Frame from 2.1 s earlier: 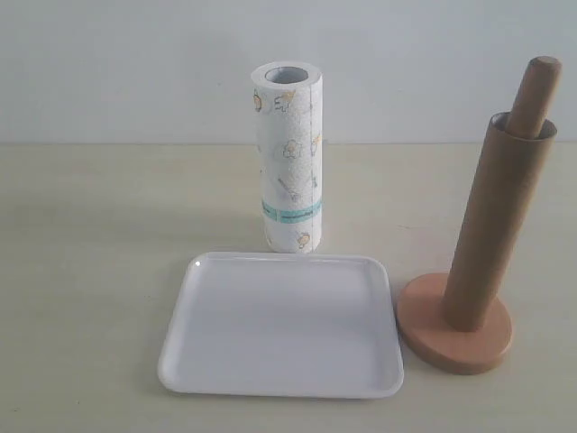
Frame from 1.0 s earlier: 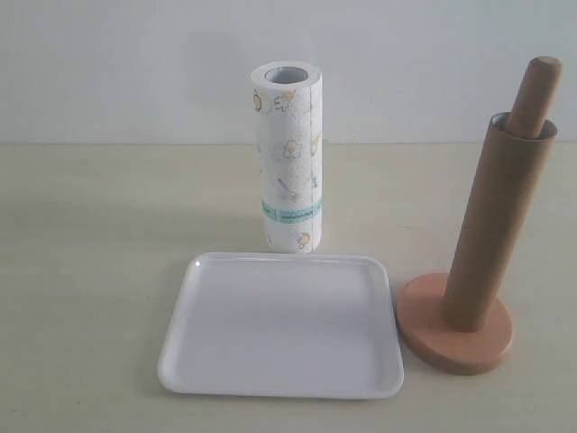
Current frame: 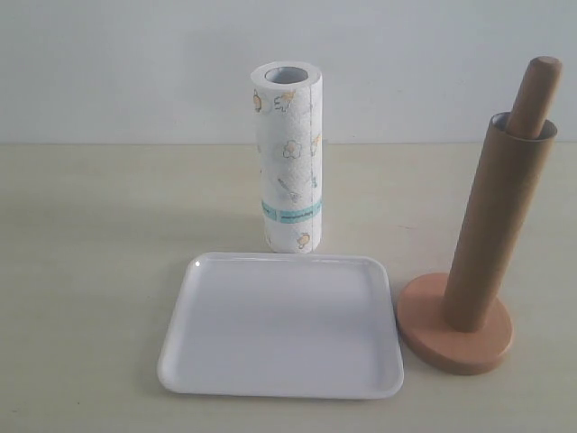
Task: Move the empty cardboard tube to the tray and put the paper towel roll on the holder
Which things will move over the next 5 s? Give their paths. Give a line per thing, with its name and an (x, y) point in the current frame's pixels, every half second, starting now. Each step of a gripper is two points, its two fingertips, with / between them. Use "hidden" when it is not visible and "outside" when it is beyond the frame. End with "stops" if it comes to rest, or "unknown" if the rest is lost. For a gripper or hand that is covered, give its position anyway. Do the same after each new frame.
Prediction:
brown cardboard tube: (494, 224) (494, 224) (494, 224) (494, 224) (494, 224) (494, 224) (493, 223) (513, 159) hidden hidden hidden
robot's right gripper: outside outside (525, 239)/(527, 238) (499, 265)/(573, 251) (499, 207)/(574, 196) (461, 197)/(524, 195) (460, 193)/(503, 192) (457, 169)/(500, 162) outside outside (239, 41)/(293, 10)

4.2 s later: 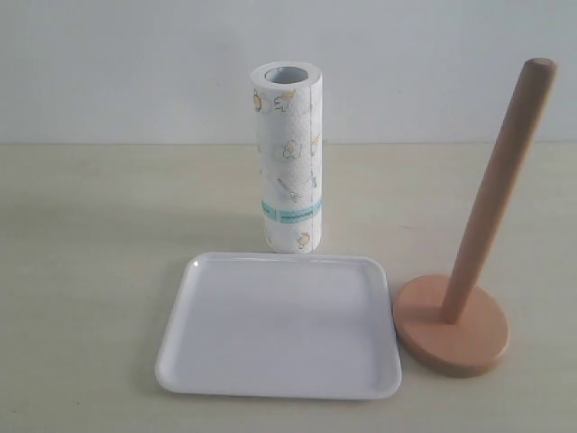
brown cardboard tube: hidden hidden hidden (261, 201) (273, 213) (283, 253) (277, 292) (276, 322) (279, 331) stops
robot's right gripper: outside outside (245, 89)/(299, 55) (208, 184)/(249, 147) (206, 213)/(232, 159) (232, 293)/(241, 243) (242, 343)/(245, 297) (230, 348)/(237, 290) (249, 331)/(252, 302) (233, 272)/(233, 272) (318, 332)/(318, 332)

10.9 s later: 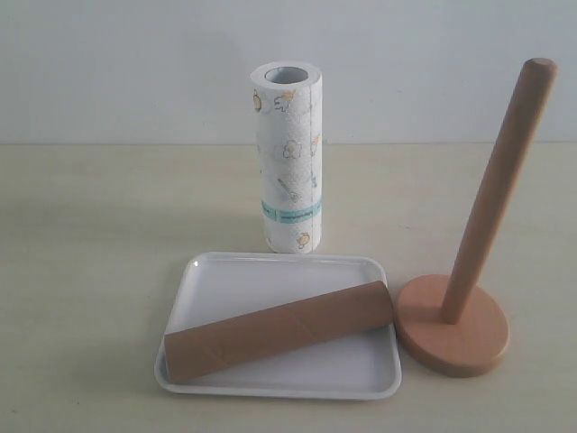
white printed paper towel roll: (289, 158) (289, 158) (289, 158) (289, 158) (289, 158) (289, 158) (295, 155) (303, 152) (302, 149) (312, 129) (368, 48)
robot's left gripper: outside outside outside (34, 119)/(38, 119) (209, 148)/(232, 166) (216, 128)/(256, 157) (263, 125)/(304, 160) (290, 116)/(331, 143) (303, 129)/(333, 146) (301, 95)/(331, 113) outside/(434, 10)

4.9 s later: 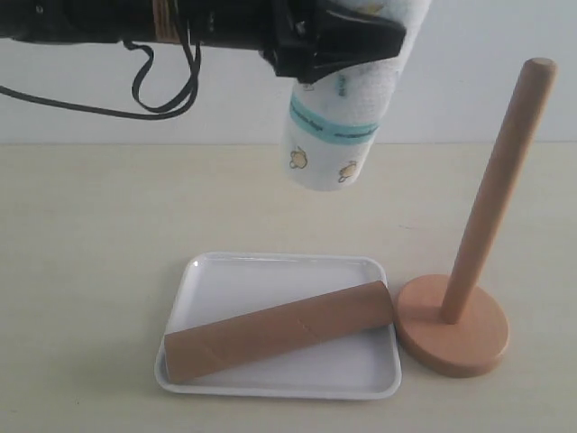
white printed paper towel roll: (357, 59) (410, 5) (545, 0) (544, 12) (540, 35) (532, 102) (486, 174) (481, 206) (479, 226) (483, 229) (484, 229)
robot's left gripper: outside/(405, 38) outside outside outside outside (530, 22)/outside (463, 149)/(533, 173) (455, 188)/(518, 218) (448, 213)/(530, 250) (455, 196)/(536, 248) (406, 217)/(478, 277)

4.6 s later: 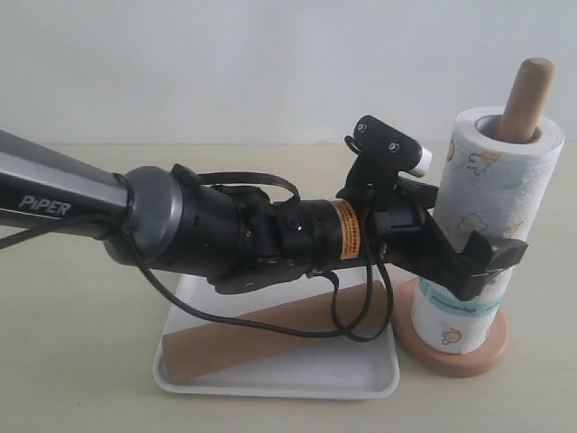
robot's left gripper: (445, 199)/(523, 251) (388, 222)/(459, 283) (391, 351)/(392, 375) (392, 375)/(392, 382) (387, 364)/(387, 371) (275, 92)/(279, 97) outside outside outside outside outside

